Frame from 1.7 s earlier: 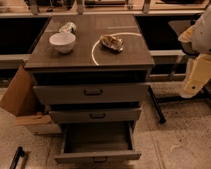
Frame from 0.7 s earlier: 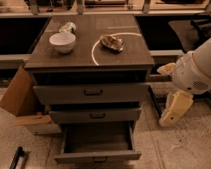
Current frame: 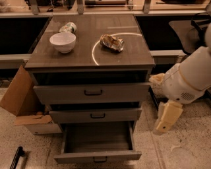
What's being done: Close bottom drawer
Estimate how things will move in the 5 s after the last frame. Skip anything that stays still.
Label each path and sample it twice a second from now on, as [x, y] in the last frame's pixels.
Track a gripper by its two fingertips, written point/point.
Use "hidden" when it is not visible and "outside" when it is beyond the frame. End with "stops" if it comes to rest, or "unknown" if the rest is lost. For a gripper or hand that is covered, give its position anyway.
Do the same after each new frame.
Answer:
robot gripper with yellow fingers: [149, 80]/[156, 133] [134, 102]/[141, 153] [126, 115]/[132, 162] [122, 122]/[126, 165] [118, 130]/[121, 168] [119, 135]/[124, 168] [120, 141]/[127, 168] [120, 145]/[129, 168] [119, 146]/[128, 168] [121, 148]/[130, 168] [123, 154]/[131, 168]

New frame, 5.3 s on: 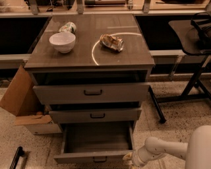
gray drawer with black handle: [98, 143] [98, 143] [98, 143] [98, 141] [98, 140] [98, 139] [98, 136] [98, 132] [98, 129] [98, 126] [98, 123]
robot gripper with yellow fingers: [123, 158]/[131, 168] [125, 162]/[129, 168] [126, 165]/[128, 168] [124, 162]/[126, 166] [123, 159]/[124, 162] [122, 157]/[123, 160] [121, 152]/[122, 155] [121, 145]/[122, 148] [120, 140]/[122, 143] [120, 136]/[121, 138] [119, 133]/[120, 135]

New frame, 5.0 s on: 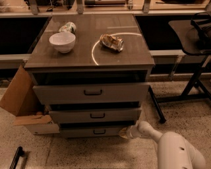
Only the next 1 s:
robot gripper with yellow fingers: [119, 133]/[120, 135] [122, 135]/[123, 138] [125, 141]/[126, 144]

